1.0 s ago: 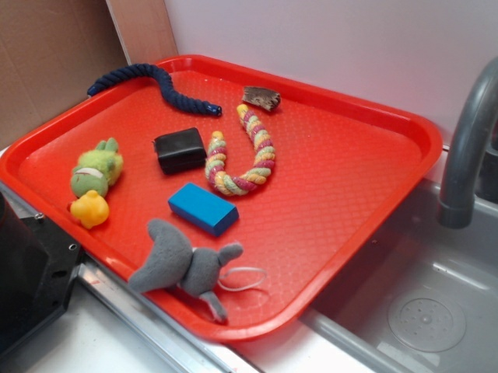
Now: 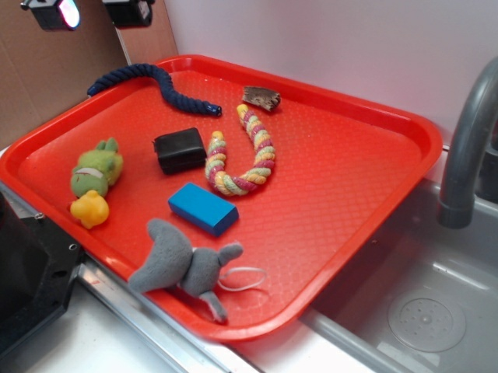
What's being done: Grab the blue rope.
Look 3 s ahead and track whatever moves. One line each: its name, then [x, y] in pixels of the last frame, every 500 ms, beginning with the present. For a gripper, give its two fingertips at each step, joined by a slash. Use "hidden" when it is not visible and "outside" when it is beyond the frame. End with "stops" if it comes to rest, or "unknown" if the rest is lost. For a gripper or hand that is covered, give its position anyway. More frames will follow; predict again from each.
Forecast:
dark blue rope: [157, 87] [157, 87] [157, 87] [158, 88] [160, 92] [139, 66] [114, 33]
robot's right gripper: [77, 38]/[133, 36] [85, 71]/[137, 57] [130, 86]/[176, 74] [157, 102]/[195, 91] [167, 95]/[186, 91] [142, 39]/[163, 37] [121, 2]/outside

